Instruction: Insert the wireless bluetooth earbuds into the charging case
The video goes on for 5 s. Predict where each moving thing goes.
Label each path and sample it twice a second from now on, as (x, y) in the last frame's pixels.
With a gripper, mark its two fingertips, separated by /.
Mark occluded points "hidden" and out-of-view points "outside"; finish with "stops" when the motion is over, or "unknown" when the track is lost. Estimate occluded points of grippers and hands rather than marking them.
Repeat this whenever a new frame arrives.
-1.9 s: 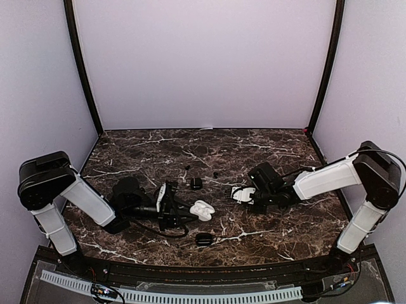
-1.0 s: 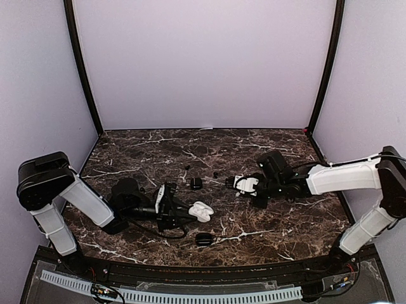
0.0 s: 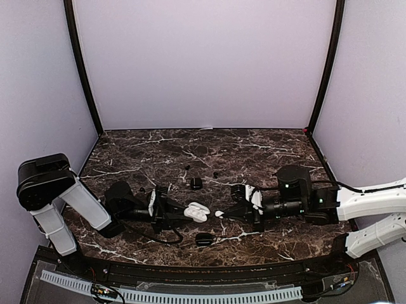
white charging case: (197, 212) (198, 217) (199, 230) (199, 230) (199, 227) (199, 225) (198, 224) (198, 224) (198, 223) (193, 212) (170, 182)
white earbud: (219, 214) (225, 217) (230, 221) (224, 228) (215, 227) (206, 226) (203, 227) (203, 226) (203, 225) (198, 215) (174, 185)
robot's left gripper: (192, 212)/(192, 219) (193, 216)/(192, 223) (194, 228)/(192, 236) (195, 229)/(193, 236) (195, 223)/(194, 231) (195, 223)/(194, 231) (195, 224)/(194, 231) (194, 222)/(194, 230) (194, 222)/(194, 229) (193, 216)/(192, 223) (162, 174)/(164, 178)
robot's right gripper: (223, 215)/(223, 215) (228, 219)/(228, 219) (233, 223)/(233, 223) (227, 236)/(227, 236) (213, 235)/(213, 235) (209, 227)/(209, 227) (206, 229)/(206, 229) (208, 228)/(208, 228) (208, 230)/(209, 225) (213, 228)/(214, 225) (199, 226)/(207, 209)

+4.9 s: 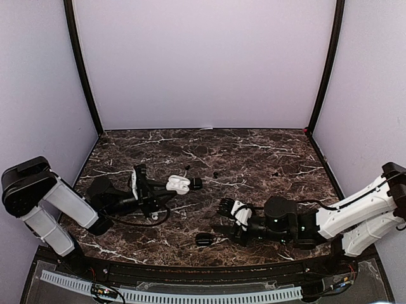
white charging case: (178, 184) (145, 174) (118, 166) (117, 168) (117, 170) (119, 172) (130, 176) (154, 183) (165, 184) (169, 189) (168, 188)
white earbud: (183, 188) (149, 177) (122, 169) (122, 171) (121, 173) (123, 175) (135, 179) (158, 187) (169, 188) (173, 193) (172, 192)
white earbud: (155, 216) (155, 216) (155, 216) hidden hidden hidden hidden (232, 210) stops
robot's left gripper: (173, 185)/(174, 191) (134, 162)/(138, 164) (114, 172)/(118, 173) (114, 176)/(118, 177) (114, 176)/(118, 177) (115, 177)/(119, 178) (126, 180)/(130, 182) (149, 187)/(152, 190) (161, 186)/(164, 190) (165, 192)/(167, 196) (164, 191)/(166, 195)
robot's right gripper: (212, 226)/(217, 212) (161, 219)/(172, 203) (156, 225)/(167, 211) (150, 220)/(162, 207) (151, 214)/(156, 208) (170, 212)/(174, 207) (221, 209)/(227, 203) (226, 213)/(238, 202) (239, 211)/(252, 202) (239, 209)/(246, 206) (241, 208)/(245, 207)

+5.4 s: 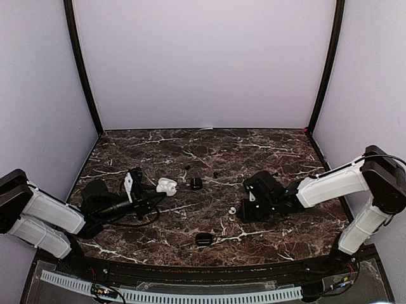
white earbud: (232, 210) (232, 210) (230, 209) (229, 207) (228, 206) (228, 206) (228, 205) (226, 204) (223, 203) stops
robot's right gripper: (238, 214)/(241, 214) (234, 212)/(237, 213) (232, 210)/(235, 211) (230, 208)/(233, 209) (231, 208)/(232, 208) (230, 206)/(234, 206) (231, 205)/(235, 205) (227, 204)/(232, 204) (225, 203)/(229, 203) (223, 201)/(225, 201) (222, 199)/(222, 199)

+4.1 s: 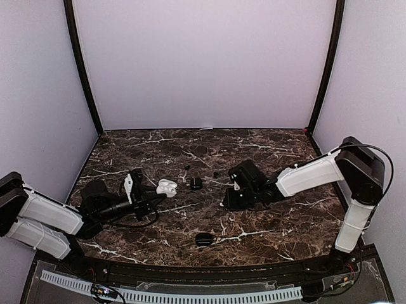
white charging case: (167, 187) (170, 189) (173, 191) (176, 193) (180, 194) (183, 196) (186, 198) (189, 199) (192, 201) (196, 203) (199, 204)
white earbud: (223, 203) (222, 203) (221, 202) (220, 202) (219, 202) (218, 201) (218, 201) (217, 200) stops
robot's left gripper: (162, 190)/(165, 195) (162, 190)/(165, 195) (162, 190)/(165, 195) (165, 195)/(167, 200) (167, 198)/(170, 203) (174, 205)/(176, 212) (183, 207)/(185, 213) (192, 201)/(194, 208) (195, 204)/(197, 211) stops
robot's right gripper: (224, 202)/(228, 202) (223, 199)/(223, 199) (223, 198)/(223, 198) (226, 196)/(226, 196) (227, 200)/(227, 200) (225, 201)/(225, 201) (223, 202)/(223, 202) (212, 212)/(212, 212) (206, 211)/(206, 211) (208, 208)/(208, 208) (212, 198)/(212, 198)

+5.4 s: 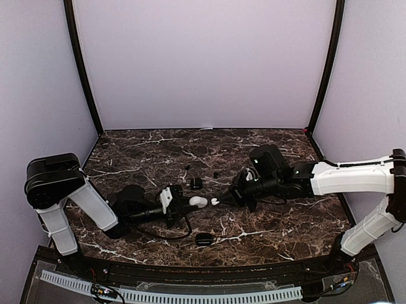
white charging case: (198, 202) (195, 198) (193, 198) (197, 207) (197, 214) (197, 218) (199, 218) stops
white earbud: (215, 201) (226, 205) (224, 226) (230, 227) stops
robot's left gripper: (194, 200)/(196, 206) (190, 196)/(192, 202) (189, 197)/(190, 202) (194, 204)/(194, 209) (195, 214)/(193, 219) (195, 216)/(193, 221) stops
robot's right gripper: (219, 200)/(219, 200) (230, 203)/(230, 203) (226, 224)/(226, 224) (218, 221)/(232, 213) (200, 225)/(211, 207) (199, 221)/(211, 202) (206, 215)/(219, 198) (208, 215)/(221, 197) (210, 217)/(224, 198) (234, 194)/(248, 189) (237, 226)/(248, 222)

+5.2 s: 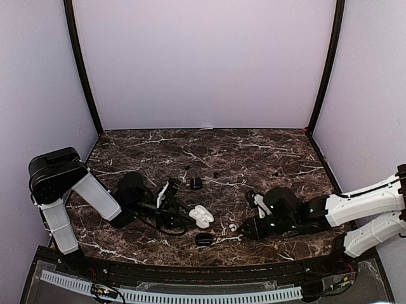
white charging case: (201, 217) (201, 217) (201, 217) (201, 217) (201, 217) (201, 217) (201, 217) (201, 217) (202, 218) (203, 219) (202, 226)
white earbud: (204, 222) (204, 222) (204, 222) (204, 222) (204, 223) (204, 223) (204, 223) (204, 223) (204, 224) (205, 224) (203, 232)
white earbud: (233, 227) (233, 227) (228, 226) (230, 225) (230, 226) (230, 227) (229, 224) (227, 218) (227, 208) (224, 213) (221, 218)
robot's left gripper: (197, 217)/(195, 221) (197, 217)/(195, 221) (197, 217)/(195, 221) (197, 217)/(195, 221) (197, 217)/(195, 221) (197, 217)/(195, 222) (197, 217)/(195, 222) (197, 217)/(195, 222) (197, 218)/(195, 223) (198, 219)/(196, 223) (198, 226)/(195, 230)
robot's right gripper: (239, 230)/(244, 228) (238, 235)/(242, 234) (230, 228)/(233, 227) (234, 224)/(239, 222) (232, 225)/(237, 224) (229, 225)/(231, 225) (231, 225)/(232, 225) (231, 219)/(231, 219) (229, 194)/(229, 194) (227, 215)/(227, 215) (225, 222)/(225, 222)

